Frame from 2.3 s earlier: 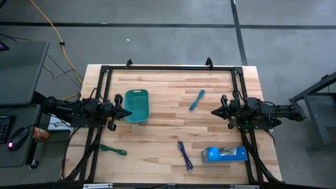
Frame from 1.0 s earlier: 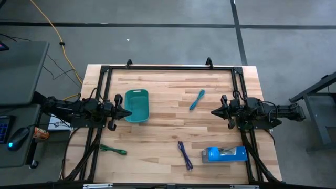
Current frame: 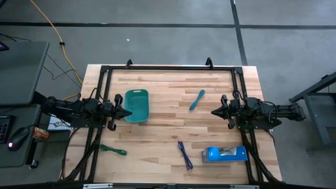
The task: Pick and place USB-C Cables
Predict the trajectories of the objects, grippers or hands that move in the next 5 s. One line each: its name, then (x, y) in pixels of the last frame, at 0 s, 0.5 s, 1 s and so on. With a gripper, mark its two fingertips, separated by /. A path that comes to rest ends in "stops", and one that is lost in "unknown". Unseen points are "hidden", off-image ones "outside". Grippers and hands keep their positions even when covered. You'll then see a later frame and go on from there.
robot's right gripper: (211, 113)/(211, 113) (211, 113)/(211, 113) (211, 113)/(211, 113) (211, 113)/(211, 113) (211, 113)/(211, 113) (211, 113)/(211, 113) (211, 112)/(211, 111) (211, 112)/(211, 107) (211, 113)/(210, 107) (211, 113)/(210, 106) (226, 95)/(225, 89)

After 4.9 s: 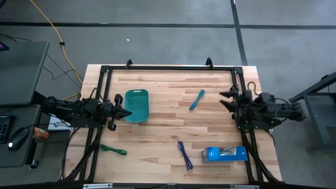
robot's right gripper: (221, 99)/(220, 92) (233, 92)/(232, 86) (217, 92)/(219, 87) (203, 91)/(206, 88) (201, 97)/(206, 95) (198, 96)/(203, 95) (195, 98)/(200, 96) (195, 99)/(201, 97) (198, 98)/(200, 98) (200, 99)/(200, 98) (194, 97)/(194, 97)

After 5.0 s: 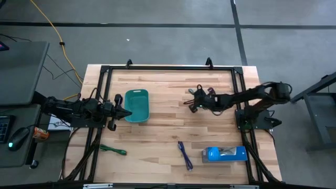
teal bundled USB-C cable: (197, 99) (196, 100) (193, 104) (192, 108) (192, 108) (192, 107) (192, 107) (192, 107) (188, 107) (179, 106) (169, 110)
robot's left gripper: (132, 114)/(132, 114) (132, 114)/(132, 114) (132, 114)/(132, 114) (132, 114)/(132, 114) (131, 113)/(131, 113) (128, 107)/(128, 107) (139, 104)/(139, 104) (142, 106)/(142, 107) (144, 102)/(144, 109) (153, 105)/(153, 111) (163, 107)/(164, 115)
robot's right gripper: (194, 97)/(194, 97) (193, 98)/(193, 98) (190, 102)/(190, 102) (190, 108)/(190, 107) (190, 107)/(190, 107) (190, 107)/(190, 107) (190, 107)/(190, 107) (190, 107)/(190, 106) (189, 106)/(189, 105) (178, 104)/(177, 104) (165, 109)/(165, 109)

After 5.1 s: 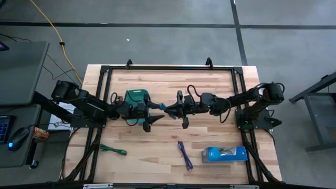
teal bundled USB-C cable: (167, 111) (167, 112) (167, 112) (166, 112) (166, 112) (164, 111) (154, 107) (144, 103) (136, 100) stops
robot's left gripper: (164, 107)/(165, 116) (172, 112)/(172, 122) (175, 113)/(175, 122) (175, 116)/(175, 117) (175, 116)/(175, 117) (174, 117)/(174, 117) (156, 106)/(156, 107) (148, 105)/(148, 106) (139, 103)/(139, 103) (136, 110)/(136, 111) (135, 112)/(136, 112)
robot's right gripper: (164, 110)/(164, 110) (165, 112)/(164, 111) (164, 112)/(164, 112) (164, 113)/(164, 112) (165, 114)/(164, 112) (167, 115)/(166, 107) (183, 107)/(184, 98) (192, 105)/(193, 96) stops

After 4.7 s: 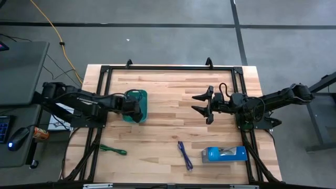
robot's left gripper: (136, 111)/(136, 111) (136, 111)/(137, 112) (136, 109)/(138, 110) (137, 108)/(138, 109) (133, 106)/(135, 108) (133, 106)/(135, 108) (134, 108)/(135, 109) (129, 109)/(131, 110) (129, 107)/(132, 109) (129, 108)/(133, 112) (139, 103)/(143, 107)

